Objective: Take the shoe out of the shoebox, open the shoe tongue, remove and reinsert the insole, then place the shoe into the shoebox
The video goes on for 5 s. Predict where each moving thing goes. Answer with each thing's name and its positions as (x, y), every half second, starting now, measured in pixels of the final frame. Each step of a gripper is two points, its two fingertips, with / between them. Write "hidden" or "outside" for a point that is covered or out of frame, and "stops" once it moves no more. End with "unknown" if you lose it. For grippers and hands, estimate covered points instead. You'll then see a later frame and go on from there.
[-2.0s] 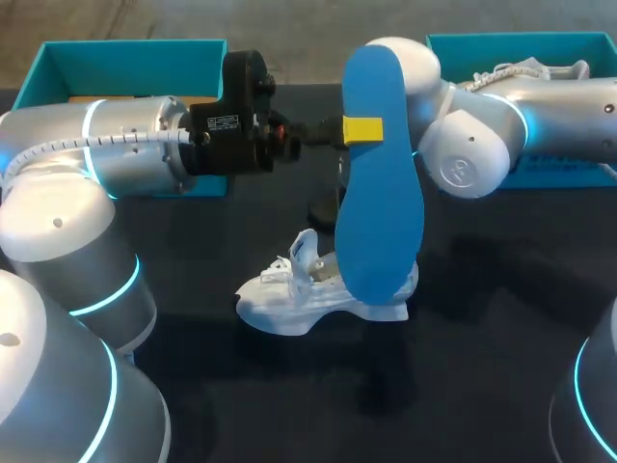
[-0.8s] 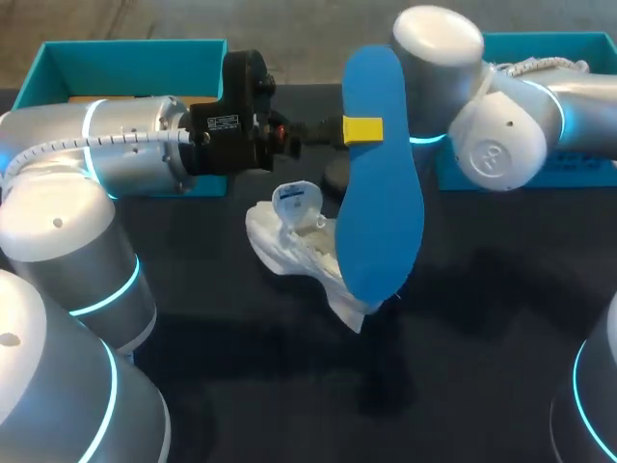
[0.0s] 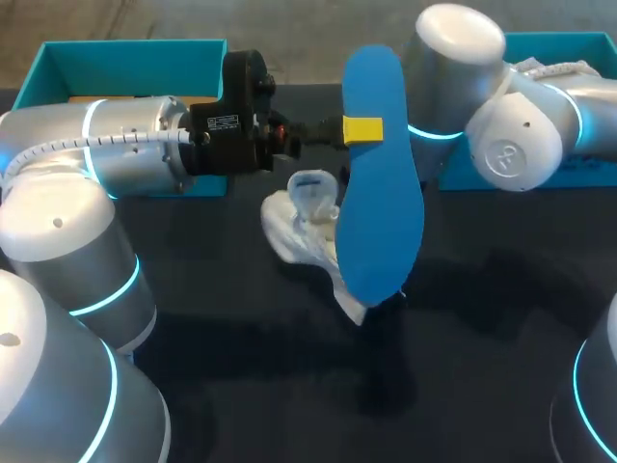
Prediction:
white sneaker: (333, 245) (350, 238) (363, 233) (357, 243) (351, 252) stops
robot's right gripper: (363, 253)/(365, 253) (381, 252)/(382, 252) (382, 259)/(384, 259) (374, 270)/(375, 270) (371, 277)/(374, 277) (352, 255)/(389, 262) (361, 233)/(404, 236) (362, 227)/(405, 232) (384, 182)/(416, 204) (412, 145)/(434, 177) (435, 123)/(439, 164)

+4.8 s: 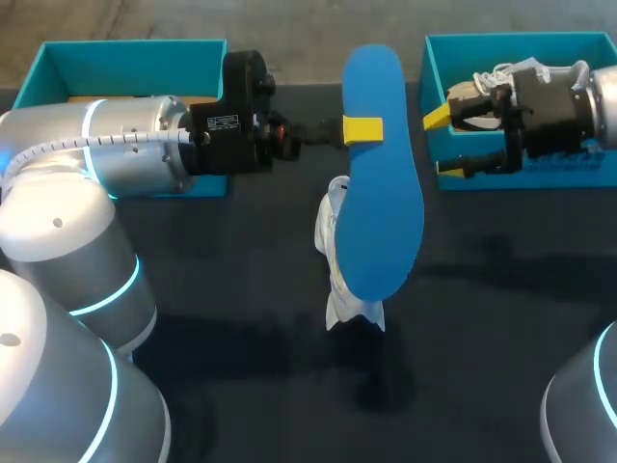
blue and black insole: (379, 178) (379, 178) (379, 178) (363, 171) (347, 163) (329, 149) (328, 140) (327, 144) (332, 155) (335, 164) (345, 165)
robot's left gripper: (383, 128)/(383, 128) (383, 128)/(383, 128) (383, 128)/(383, 128) (376, 140)/(376, 140) (352, 148)/(352, 150) (333, 142)/(333, 145) (332, 139)/(331, 142) (329, 137)/(329, 141) (339, 165)/(339, 167) (340, 175)/(340, 177) (353, 184)/(353, 185)
robot's right gripper: (426, 126)/(437, 165) (438, 120)/(441, 162) (435, 118)/(437, 160) (435, 117)/(437, 159) (435, 117)/(437, 159) (435, 117)/(437, 159) (435, 117)/(437, 159) (434, 117)/(437, 159) (434, 117)/(437, 159) (431, 119)/(433, 161) (406, 119)/(408, 161)

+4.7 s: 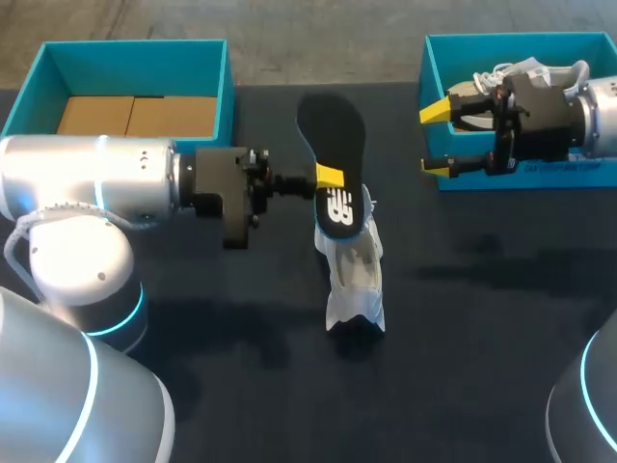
blue and black insole: (335, 164) (352, 166) (369, 168) (374, 168) (376, 167) (378, 169) (377, 176) (373, 182) (366, 187) (361, 191) (361, 191)
robot's left gripper: (342, 181)/(342, 182) (363, 182)/(363, 183) (380, 183)/(380, 185) (389, 183)/(388, 184) (389, 187)/(389, 188) (381, 176)/(372, 196) (370, 153)/(345, 193) (360, 129)/(321, 171) (362, 122)/(309, 154) (371, 125)/(310, 142) (391, 121)/(327, 130)
robot's right gripper: (420, 121)/(422, 164) (397, 124)/(398, 165) (385, 135)/(386, 158) (378, 142)/(378, 154) (378, 146)/(379, 148) (379, 154)/(379, 156) (376, 161)/(376, 163) (371, 166)/(371, 168) (364, 171)/(364, 173) (359, 174)/(359, 175) (359, 173)/(359, 174)

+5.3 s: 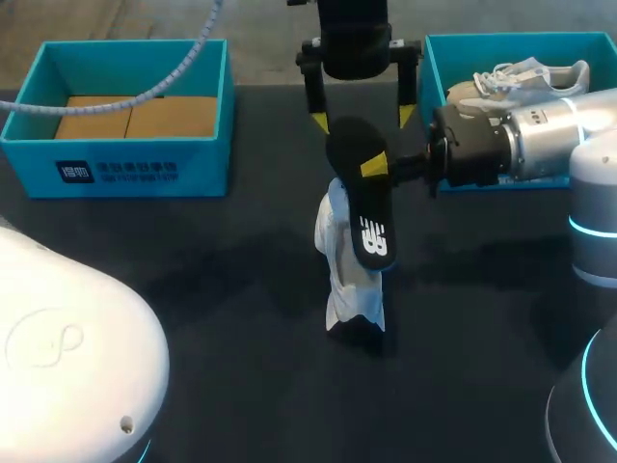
blue and black insole: (363, 191) (366, 192) (367, 195) (375, 194) (383, 189) (386, 187) (389, 184) (390, 186) (386, 191) (371, 195) (365, 198)
robot's left gripper: (396, 122)/(332, 128) (403, 119)/(338, 126) (407, 112)/(343, 128) (395, 112)/(336, 138) (372, 126)/(324, 154) (356, 138)/(321, 173) (348, 140)/(325, 179) (353, 138)/(343, 178) (353, 139)/(352, 179) (365, 137)/(364, 170) (366, 147)/(365, 168)
robot's right gripper: (362, 174)/(362, 175) (364, 175)/(365, 176) (366, 177)/(366, 178) (373, 176)/(373, 178) (383, 170)/(383, 172) (385, 167)/(385, 169) (388, 165)/(388, 167) (390, 166)/(390, 168) (383, 172)/(383, 174) (369, 174)/(369, 176) (363, 177)/(363, 179)

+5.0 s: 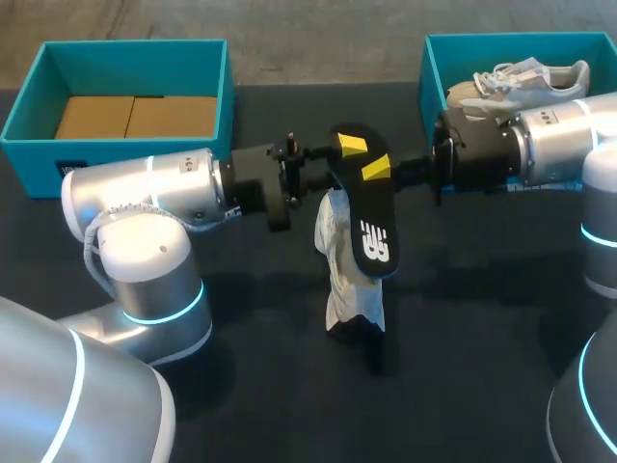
blue and black insole: (365, 198) (362, 196) (363, 195) (359, 199) (355, 201) (349, 193) (347, 190) (347, 190) (347, 190) (346, 188) (342, 178)
robot's left gripper: (366, 147)/(365, 168) (367, 152)/(367, 164) (366, 159)/(366, 162) (365, 166)/(365, 169) (360, 169)/(360, 173) (353, 167)/(354, 171) (352, 167)/(352, 171) (352, 167)/(352, 171) (352, 167)/(352, 171) (352, 167)/(352, 171) (348, 164)/(348, 168)
robot's right gripper: (363, 177)/(363, 179) (361, 176)/(362, 177) (362, 176)/(362, 178) (375, 164)/(379, 187) (410, 157)/(418, 200) (429, 165)/(437, 208) (431, 168)/(440, 210) (431, 168)/(439, 210) (431, 168)/(440, 211) (431, 168)/(440, 210) (431, 181)/(440, 212)

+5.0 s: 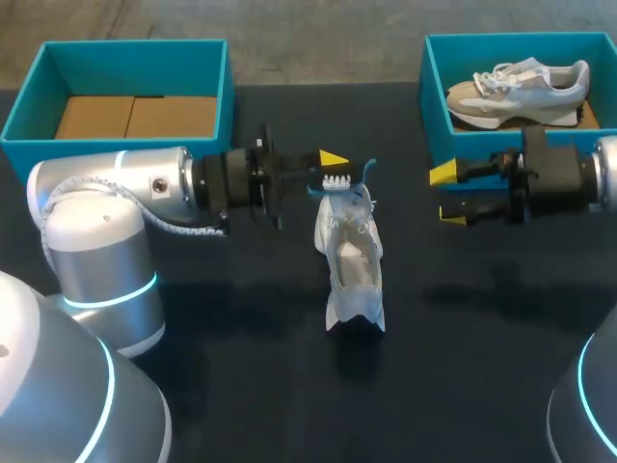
blue and black insole: (342, 178) (335, 193) (338, 201) (341, 209) (343, 220) (345, 233) (348, 245) (342, 252) (341, 257) (343, 259) (346, 259)
robot's left gripper: (348, 164)/(348, 168) (343, 187)/(344, 192) (348, 203)/(348, 207) (352, 209)/(353, 213) (359, 216)/(359, 220) (359, 233)/(360, 237) (361, 243)/(361, 246) (354, 248)/(354, 252) (355, 254)/(355, 257) (357, 257)/(357, 261) (360, 258)/(360, 261)
robot's right gripper: (431, 181)/(440, 212) (429, 205)/(444, 226) (433, 210)/(451, 221) (429, 252)/(448, 250) (415, 279)/(434, 271) (407, 300)/(425, 287) (407, 302)/(426, 290) (412, 309)/(429, 290) (409, 299)/(426, 280) (411, 304)/(428, 285) (413, 310)/(430, 292)

